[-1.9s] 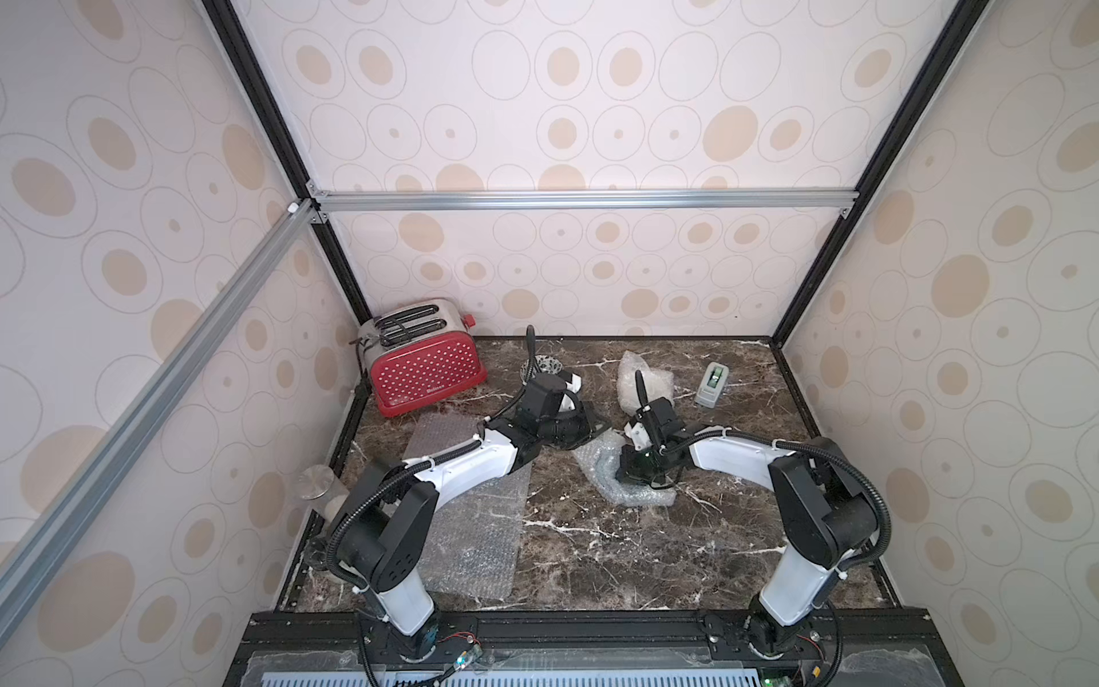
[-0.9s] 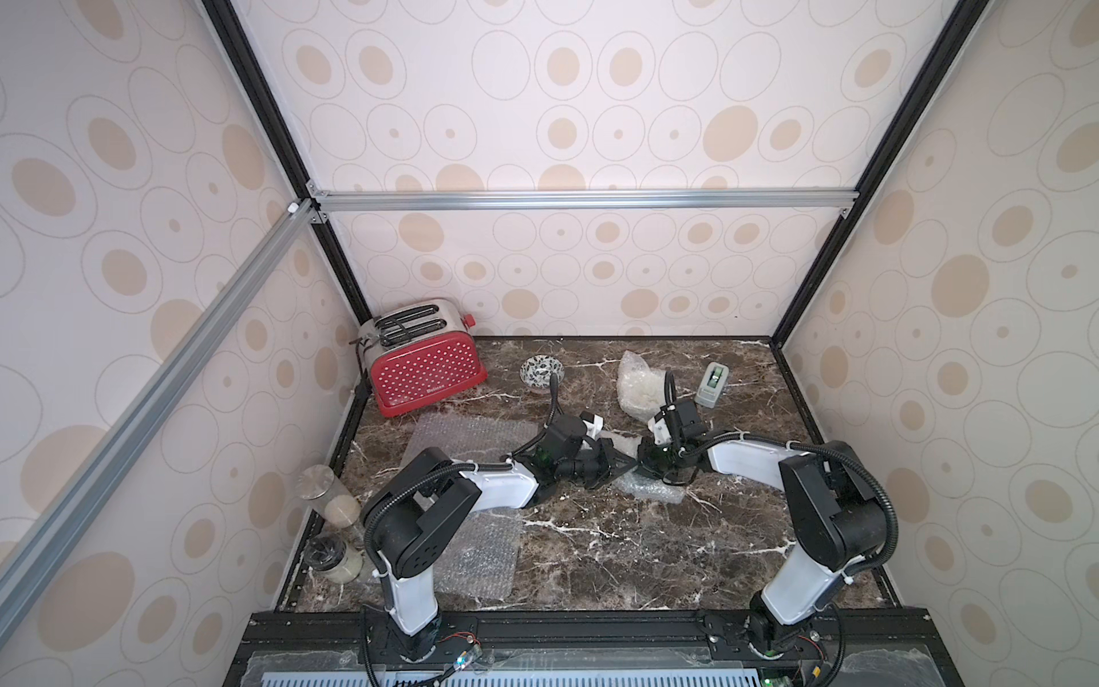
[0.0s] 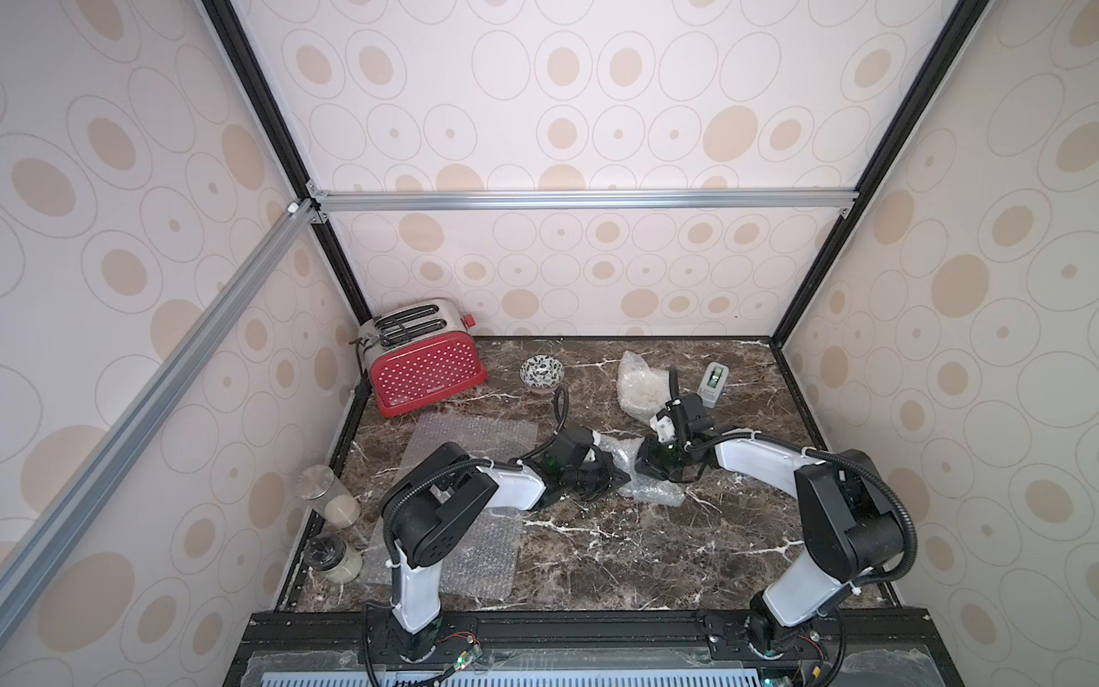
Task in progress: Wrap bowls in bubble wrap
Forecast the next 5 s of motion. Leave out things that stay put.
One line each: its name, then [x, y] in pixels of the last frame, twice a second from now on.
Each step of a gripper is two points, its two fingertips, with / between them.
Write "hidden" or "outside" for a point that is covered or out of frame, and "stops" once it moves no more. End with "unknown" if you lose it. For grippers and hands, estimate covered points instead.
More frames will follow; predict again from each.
left gripper: [630, 477]/[625, 484] [630, 477]/[625, 484] [632, 475]/[626, 481] [615, 453]/[609, 463] [617, 454]/[610, 463] [621, 460]/[614, 469] [624, 453]/[618, 462] stops

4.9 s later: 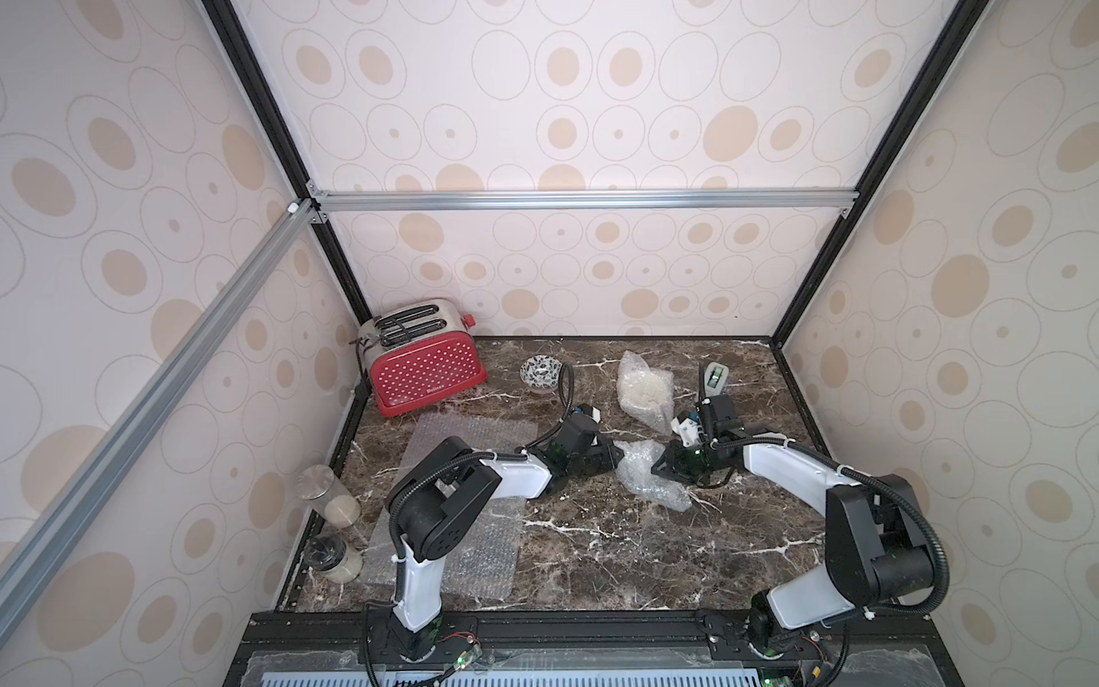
right gripper: [651, 469]/[656, 476] [645, 474]/[650, 480] [640, 478]/[645, 484] [639, 479]/[644, 484] [640, 478]/[645, 483] [642, 473]/[648, 479] [707, 428]/[712, 440] [719, 387]/[723, 401] [718, 380]/[721, 392] [712, 378]/[715, 389] [709, 380]/[711, 387]

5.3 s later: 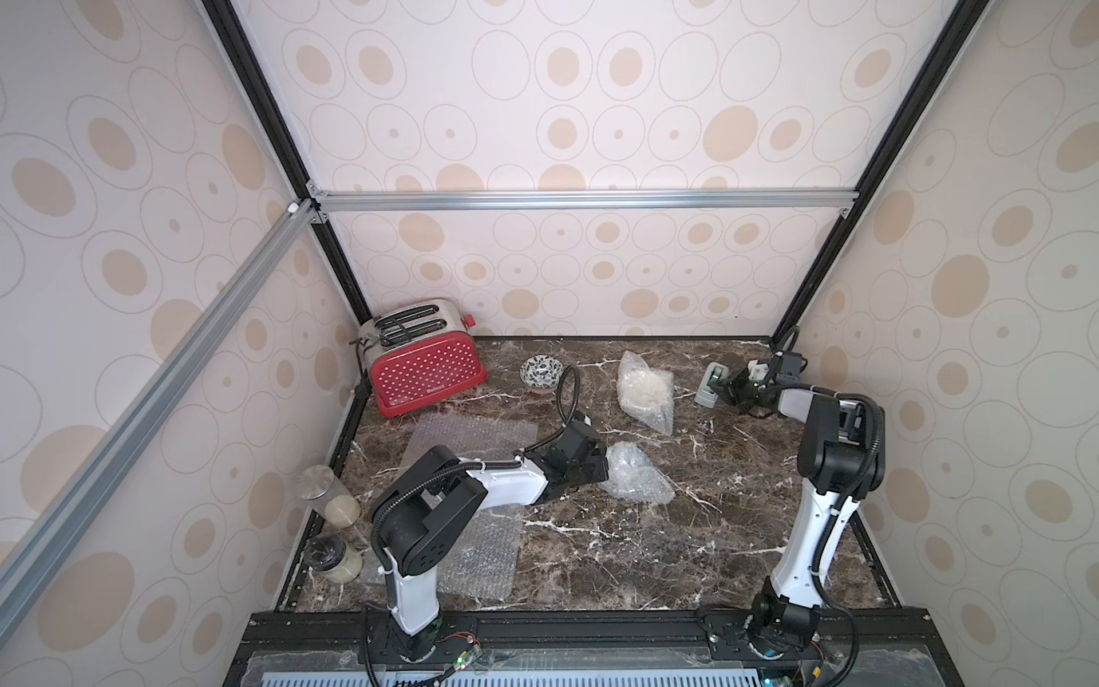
right gripper: [709, 381]/[711, 386] [708, 389]/[710, 394] [706, 398]/[708, 403] [701, 414]/[703, 419] [705, 420]/[707, 425] [714, 422]/[715, 427] [685, 430]/[688, 435] [648, 442]/[651, 447] [637, 471]/[640, 475] [630, 484]/[634, 488] [633, 470]/[639, 473]

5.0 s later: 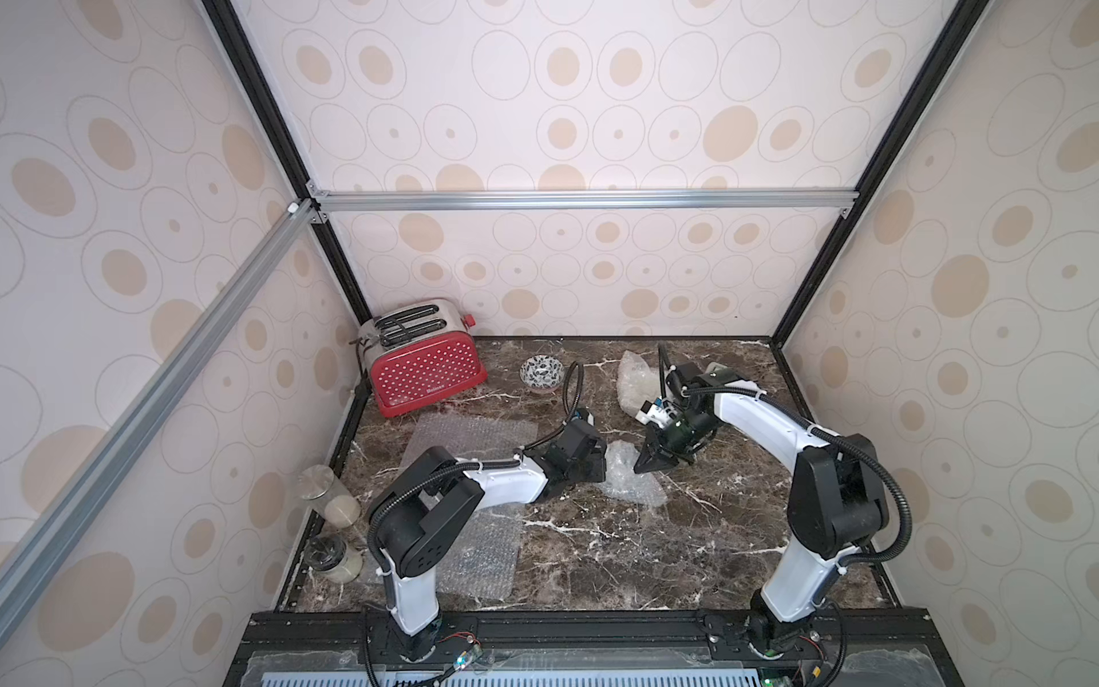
right gripper: [634, 469]/[639, 472] [635, 488]/[640, 491] [635, 478]/[640, 482] [634, 471]/[639, 474] [631, 483]/[636, 486] [632, 484]/[637, 487] stops

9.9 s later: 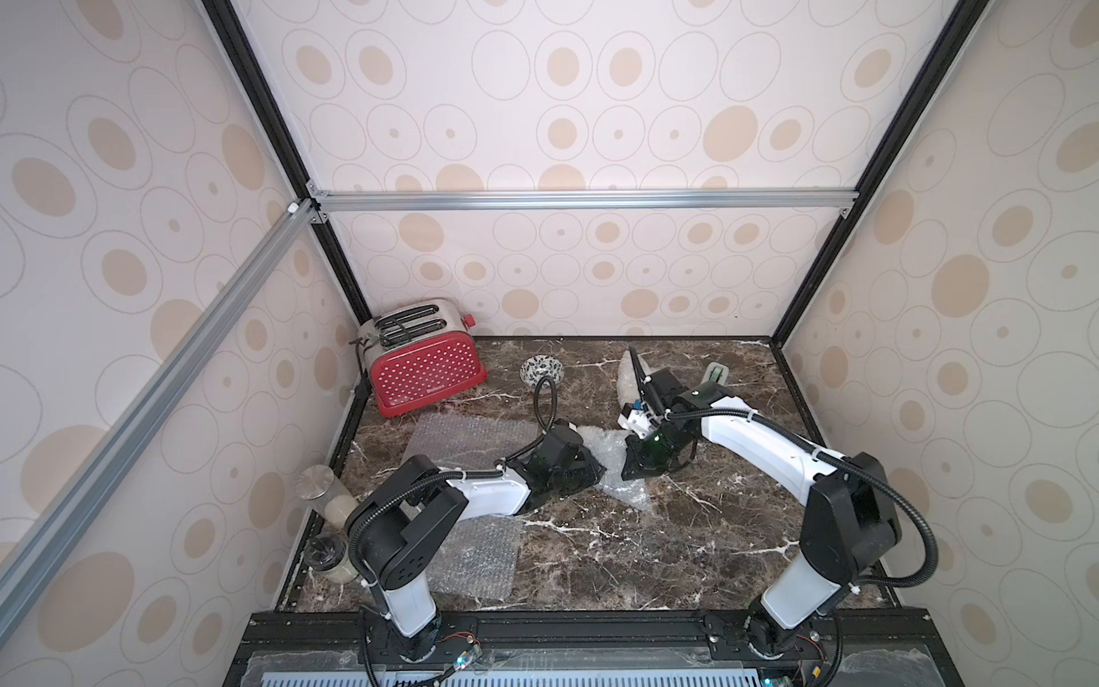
bowl in clear bubble wrap: [613, 465] [613, 464] [605, 457] [607, 437] stops
left gripper: [606, 469]/[599, 479] [605, 470]/[598, 481] [593, 459]/[586, 469] [597, 433]/[590, 440] [610, 430]/[602, 437] [606, 430]/[587, 441] [584, 438]/[559, 448] [552, 455]/[527, 467] [520, 475]/[495, 489] [506, 483]/[483, 498] [504, 488]/[480, 502]
right gripper: [622, 477]/[632, 479] [639, 489]/[649, 491] [652, 481]/[662, 484] [664, 479]/[674, 484] [674, 476]/[685, 482] [678, 474]/[688, 480] [667, 459]/[678, 465] [625, 425]/[632, 435] [575, 388]/[579, 400] [557, 370]/[559, 382] [557, 374]/[559, 384]

